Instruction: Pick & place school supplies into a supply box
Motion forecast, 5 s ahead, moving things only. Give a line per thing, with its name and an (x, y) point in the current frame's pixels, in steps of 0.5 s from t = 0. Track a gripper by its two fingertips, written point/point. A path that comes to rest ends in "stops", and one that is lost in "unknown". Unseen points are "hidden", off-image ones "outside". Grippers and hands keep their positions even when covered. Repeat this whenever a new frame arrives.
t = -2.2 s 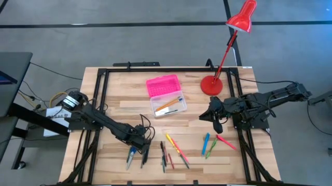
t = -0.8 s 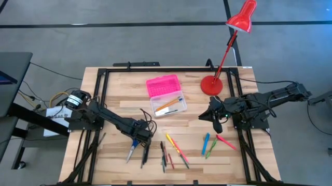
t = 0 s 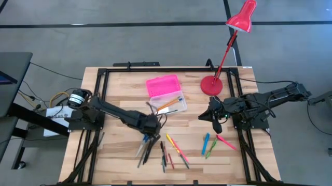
blue-handled scissors: (143, 143) (153, 124) (161, 105) (165, 103) (168, 103) (167, 105) (167, 107) (168, 108) stops
robot's left gripper: (151, 130)/(153, 132) (163, 110)/(164, 112) (168, 92)/(169, 94) (171, 87)/(172, 89) (174, 91)/(175, 93) (174, 96)/(175, 99) (174, 95)/(175, 99) (171, 99)/(171, 103) (167, 114)/(168, 119) (162, 123)/(164, 127) (156, 126)/(158, 130)
robot's right gripper: (198, 119)/(198, 118) (198, 118)/(198, 117) (198, 116)/(198, 116) (198, 114)/(198, 114) (198, 115)/(198, 115) (195, 120)/(195, 119) (194, 120)/(194, 120) (198, 121)/(198, 121) (211, 137)/(211, 137) (208, 141)/(207, 139) (209, 143)/(206, 138)

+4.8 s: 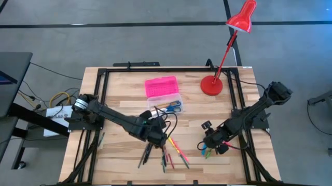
blue marker: (205, 144) (202, 142) (199, 140) (197, 138) (198, 137) (199, 136) (198, 131) (192, 125) (179, 115) (170, 107) (168, 106)
robot's left gripper: (158, 125)/(160, 130) (151, 126)/(154, 130) (141, 120)/(145, 124) stops
robot's right gripper: (209, 142)/(206, 138) (208, 142)/(206, 139) (201, 137)/(201, 134) (198, 139)/(197, 137) (198, 142)/(197, 138) (198, 138)/(197, 136) (197, 133)/(197, 132) (191, 128)/(190, 127) (175, 111)/(175, 110) (166, 105)/(166, 104) (167, 104)/(167, 102)

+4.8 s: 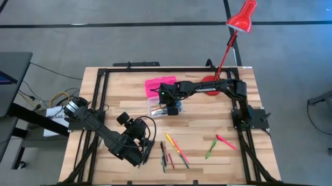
robot's right gripper: (167, 105)/(167, 103) (166, 104)/(166, 101) (165, 102)/(165, 98) (164, 107)/(165, 104) (165, 109)/(166, 106) (166, 109)/(166, 106) (167, 112)/(167, 110) (166, 110)/(167, 108) (167, 110)/(167, 108) (163, 105)/(163, 103) (164, 105)/(164, 103)

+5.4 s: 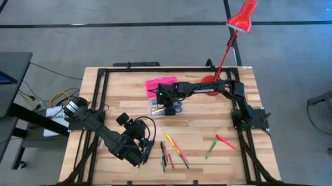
robot's left gripper: (140, 120)/(143, 124) (140, 120)/(143, 124) (128, 135)/(132, 138) (116, 151)/(121, 153) (104, 145)/(109, 147) (101, 140)/(105, 142) (100, 136)/(104, 138) (103, 138)/(106, 138) (105, 139)/(107, 140) (115, 146)/(116, 147) (118, 148)/(119, 148)
robot's right gripper: (164, 105)/(163, 103) (165, 104)/(165, 99) (172, 97)/(172, 93) (191, 100)/(190, 95) (200, 110)/(198, 105) (196, 108)/(194, 102) (193, 104)/(192, 99) (193, 103)/(191, 98) (193, 105)/(192, 100) (194, 108)/(193, 102) (195, 109)/(193, 104)

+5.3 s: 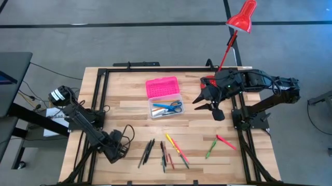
gray pen: hidden hidden hidden hidden hidden (151, 127) (156, 107) (158, 97) (159, 94) hidden hidden
robot's left gripper: (119, 149)/(120, 149) (126, 148)/(126, 148) (128, 145)/(128, 146) (131, 145)/(131, 145) (141, 141)/(141, 141) (154, 126)/(154, 126) (161, 105)/(161, 105) (159, 95)/(159, 95) (160, 92)/(160, 92) (161, 98)/(161, 98) (157, 98)/(157, 101)
robot's right gripper: (195, 109)/(193, 104) (195, 109)/(193, 104) (195, 109)/(193, 104) (195, 109)/(193, 104) (195, 109)/(193, 104) (195, 109)/(193, 104) (191, 112)/(190, 107) (184, 119)/(183, 114) (181, 115)/(181, 110) (182, 115)/(181, 111) (181, 112)/(181, 108)

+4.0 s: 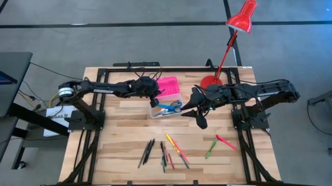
robot's left gripper: (160, 92)/(160, 92) (161, 98)/(161, 98) (157, 98)/(157, 101) (166, 101)/(166, 104) (167, 104)/(166, 108) (149, 108)/(149, 112) (148, 113)/(148, 118) (143, 116)/(144, 120) stops
robot's right gripper: (181, 115)/(181, 110) (182, 115)/(181, 111) (181, 112)/(181, 108) (199, 117)/(200, 113) (211, 130)/(213, 127) (211, 140)/(212, 136) (214, 143)/(213, 139) (212, 147)/(210, 143) (211, 150)/(209, 146) (209, 151)/(207, 147) (211, 149)/(210, 145)

